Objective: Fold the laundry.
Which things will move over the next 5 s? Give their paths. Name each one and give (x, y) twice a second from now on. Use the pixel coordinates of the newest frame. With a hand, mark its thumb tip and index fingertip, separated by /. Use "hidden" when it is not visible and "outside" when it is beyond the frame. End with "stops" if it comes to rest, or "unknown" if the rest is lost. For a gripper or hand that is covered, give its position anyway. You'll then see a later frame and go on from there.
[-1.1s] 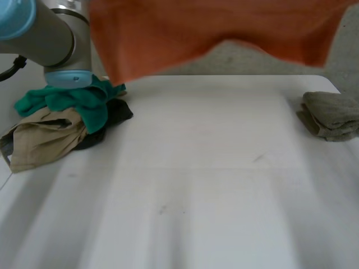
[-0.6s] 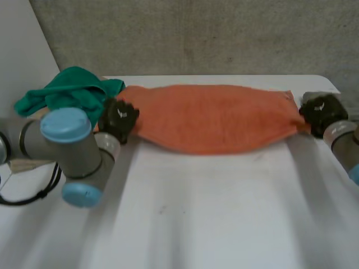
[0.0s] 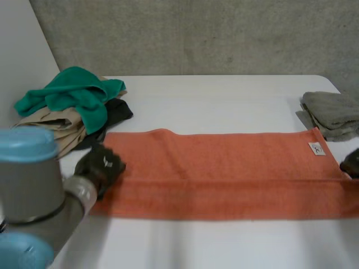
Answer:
orange towel: (224, 175) (219, 152) (220, 156) (236, 160) (236, 165) (220, 165) (207, 167) (192, 167) (189, 168) (190, 168) (189, 165)
left robot hand: (118, 177)/(123, 166) (135, 121)/(137, 112) (138, 130)/(144, 111) (137, 143)/(147, 111) (120, 149)/(136, 112) (140, 149)/(158, 102) (146, 151)/(163, 98) (124, 158)/(139, 103) (137, 160)/(153, 105) (157, 160)/(175, 106) (169, 156)/(192, 105)
right robot hand: (351, 178)/(342, 167) (310, 120)/(305, 110) (336, 162)/(320, 128) outside (204, 135)/(192, 120) (215, 161)/(192, 126) (202, 177)/(177, 142) (168, 177)/(154, 160) (189, 174)/(174, 148) (224, 170)/(205, 128) (227, 170)/(208, 126)

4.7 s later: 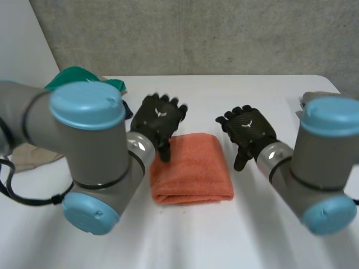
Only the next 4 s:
orange towel: (191, 169) (188, 163) (185, 158) (194, 150) (248, 132) (302, 115) (334, 104) stops
left robot hand: (165, 160)/(185, 107) (171, 153)/(198, 104) (177, 147)/(211, 101) (184, 142)/(224, 98) (194, 145)/(236, 95) (204, 148)/(247, 92) (211, 150)/(256, 89) (193, 140)/(233, 85) (90, 94)/(101, 69)
right robot hand: (238, 169)/(217, 119) (221, 170)/(202, 131) (203, 171)/(188, 142) (201, 169)/(188, 147) (260, 150)/(250, 128) (318, 131)/(311, 109) (353, 120)/(348, 98) outside (256, 186)/(227, 138)

